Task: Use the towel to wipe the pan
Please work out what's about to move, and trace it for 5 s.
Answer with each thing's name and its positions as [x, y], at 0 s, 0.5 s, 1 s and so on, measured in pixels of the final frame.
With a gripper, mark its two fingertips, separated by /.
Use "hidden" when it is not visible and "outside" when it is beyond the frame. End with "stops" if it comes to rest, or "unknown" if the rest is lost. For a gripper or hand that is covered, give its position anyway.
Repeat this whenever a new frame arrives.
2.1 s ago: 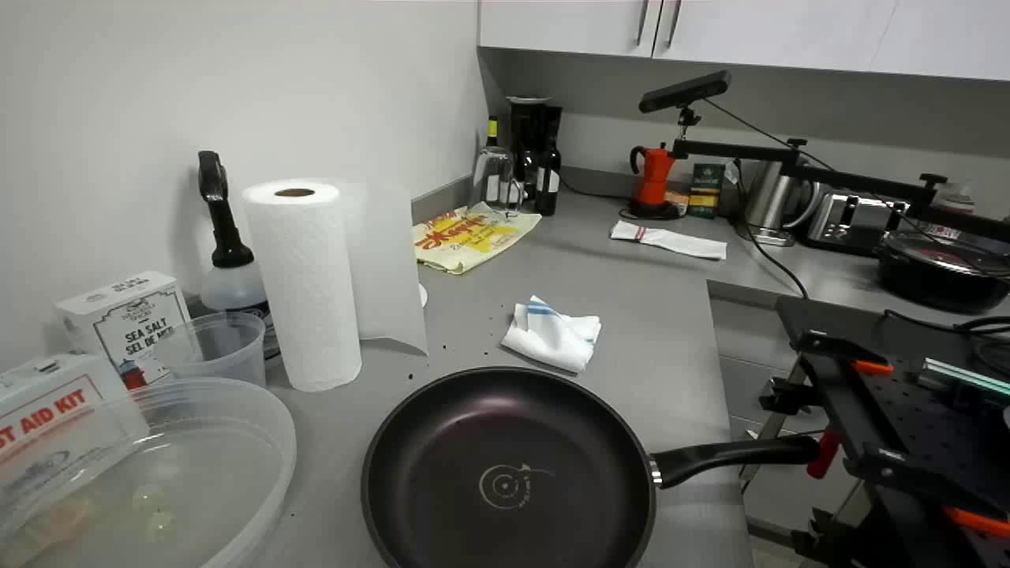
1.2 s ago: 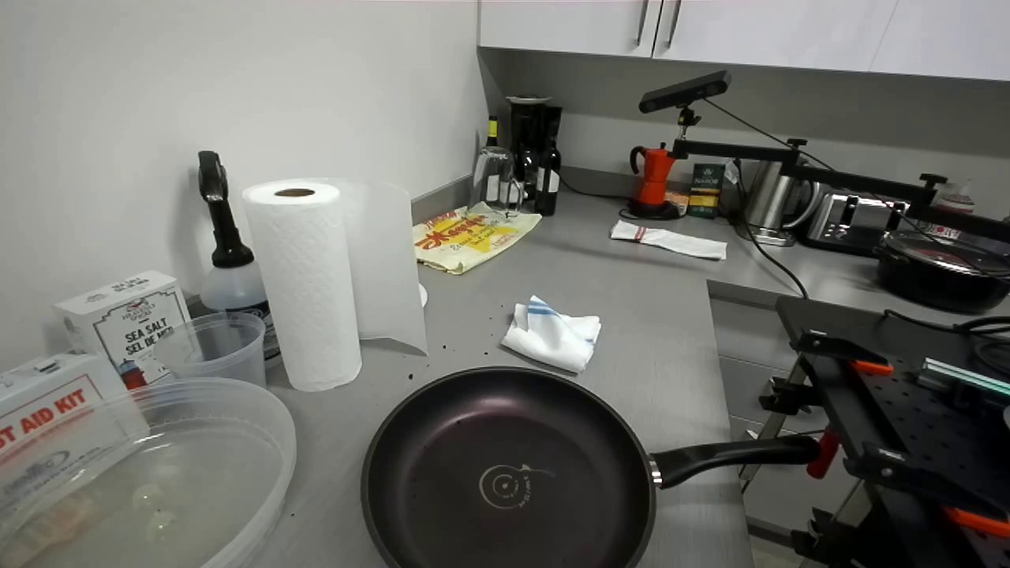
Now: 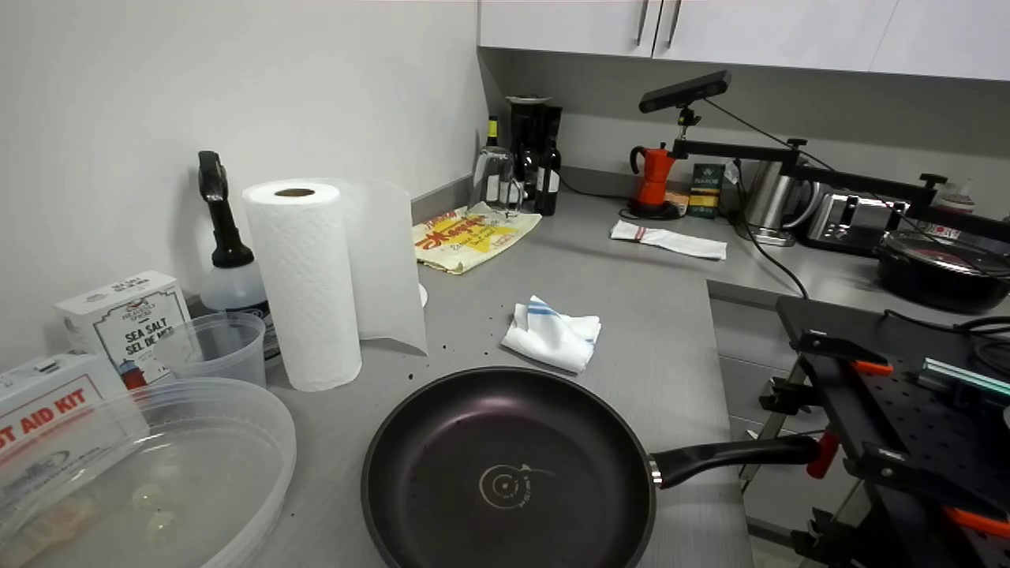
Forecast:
gripper: outside outside [657, 98]/[646, 84] [621, 150]/[589, 154] [613, 185]/[576, 198] [612, 218]/[573, 234] [601, 237]/[562, 253] [605, 256]/[565, 272] [594, 281]/[552, 295] [590, 296]/[550, 310] [594, 310]/[555, 325]

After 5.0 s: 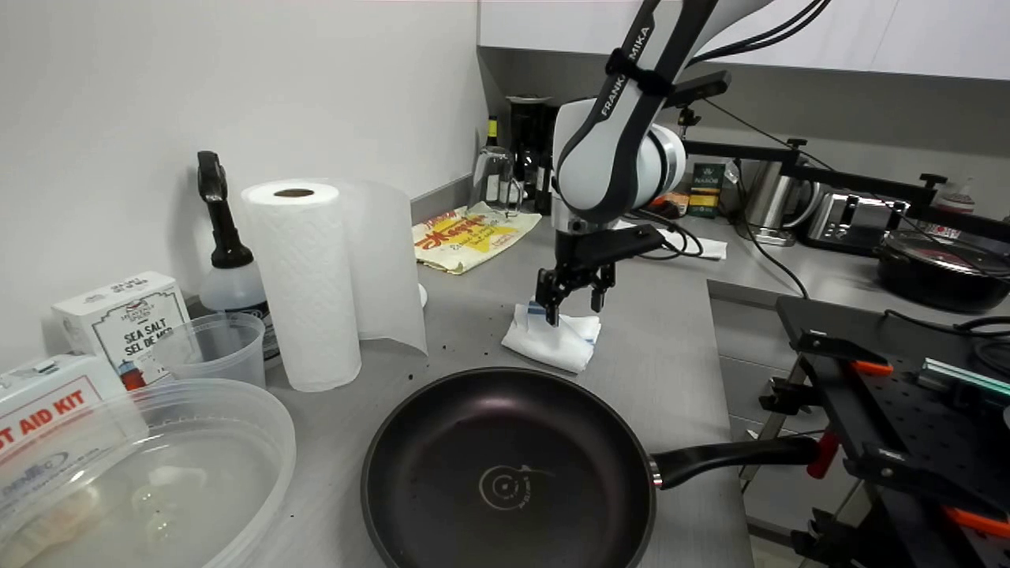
gripper: [594, 310]/[555, 325] [592, 318]/[552, 333] [590, 320]/[550, 334] [589, 321]/[549, 335] [589, 321]/[550, 336] [583, 333]/[543, 349] [573, 338]/[536, 352] [562, 335]/[548, 339] [559, 335]/[553, 337] [560, 335]/[553, 337] [550, 327]/[543, 329]

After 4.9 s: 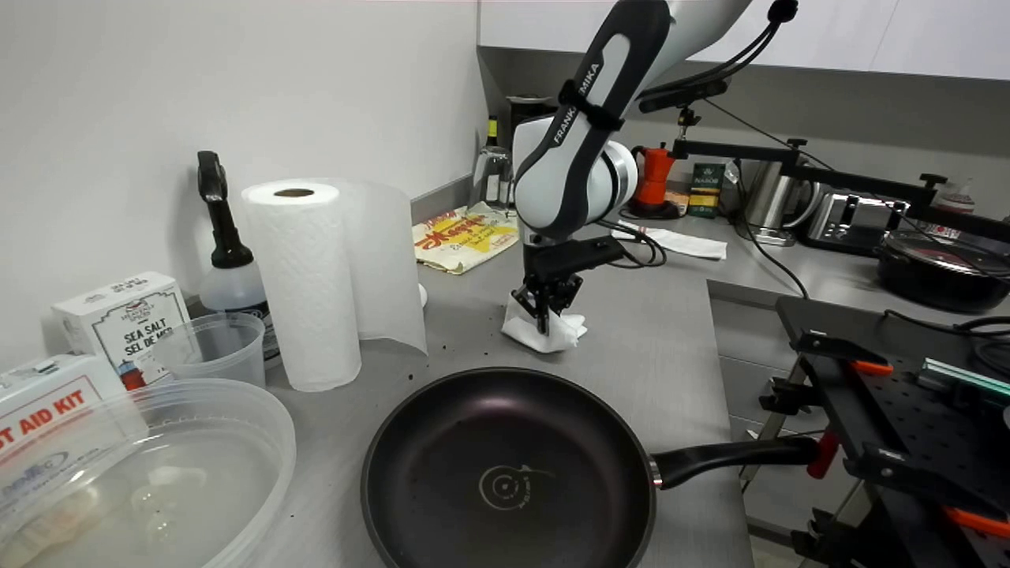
white towel with blue stripes: [543, 323] [528, 319] [534, 347] [533, 371] [528, 391] [523, 410] [513, 398] [507, 382] [507, 383] [508, 391] [508, 409]
gripper: [554, 330]/[547, 333] [543, 324]/[536, 327] [549, 352]/[542, 356] [567, 388]/[561, 394] [565, 428]/[560, 435] [549, 437]/[544, 445] [532, 409]/[526, 416] [529, 392]/[522, 399] [527, 399]/[521, 405] [528, 406]/[522, 413] [529, 426]/[522, 433]

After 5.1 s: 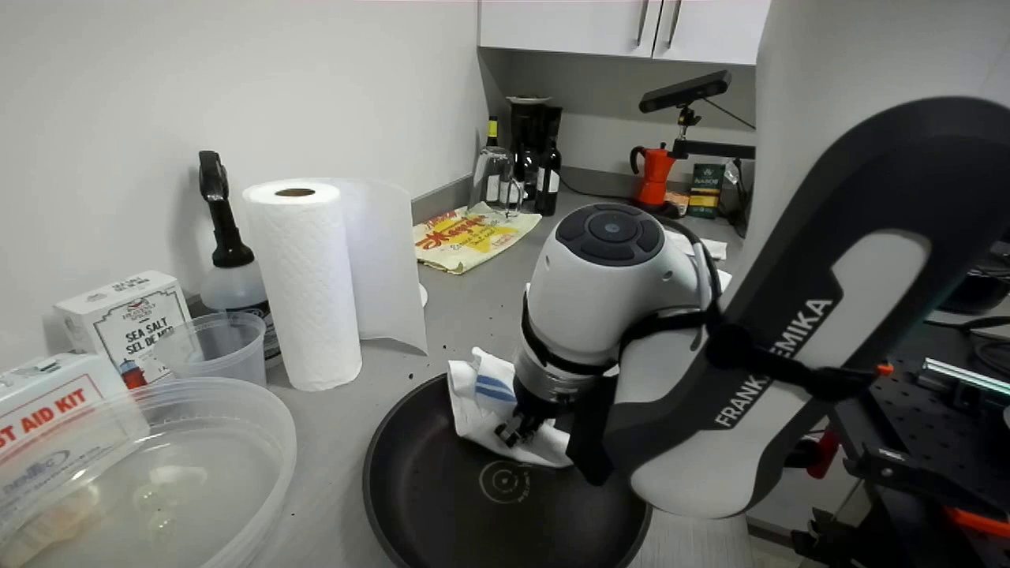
white towel with blue stripes: [508, 412] [514, 461] [532, 500] [550, 527] [560, 536] [562, 539] [567, 540] [542, 485] [524, 371] [537, 297] [537, 281]
gripper: [529, 430]/[522, 437] [535, 474]/[528, 482] [557, 517]/[550, 526] [580, 549]/[573, 559] [591, 562]/outside [591, 565]/outside [597, 552]/[591, 563] [574, 491]/[567, 499] [549, 375]/[543, 379] [555, 302]/[549, 305] [549, 285]/[542, 286]

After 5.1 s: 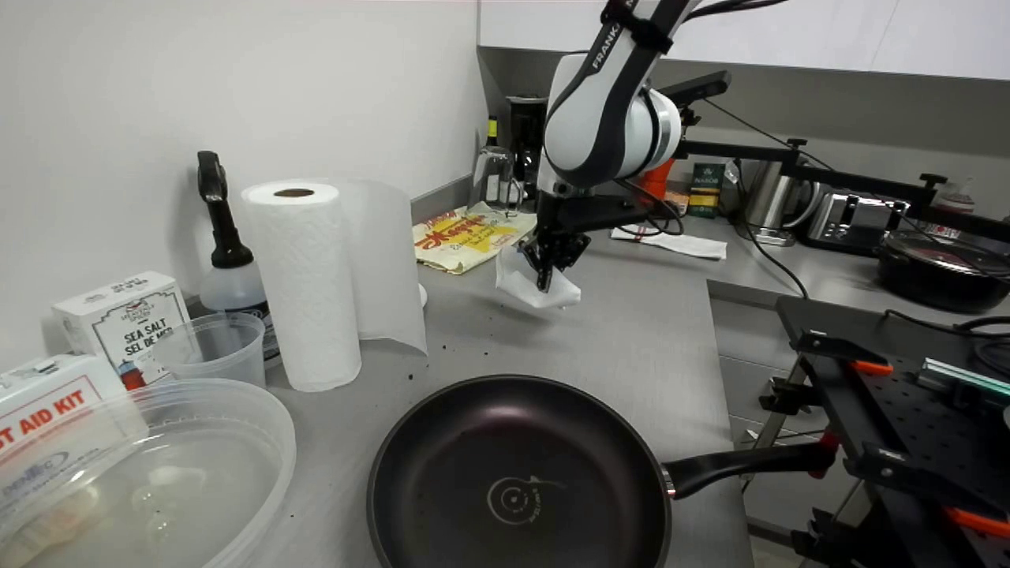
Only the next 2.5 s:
white towel with blue stripes: [537, 278] [556, 298] [557, 312] [557, 331] stops
gripper: [550, 288]/[544, 289] [569, 307]/[563, 309] [571, 321]/[564, 323] [572, 330]/[561, 333] [586, 326]/[553, 335] [594, 317]/[552, 329]

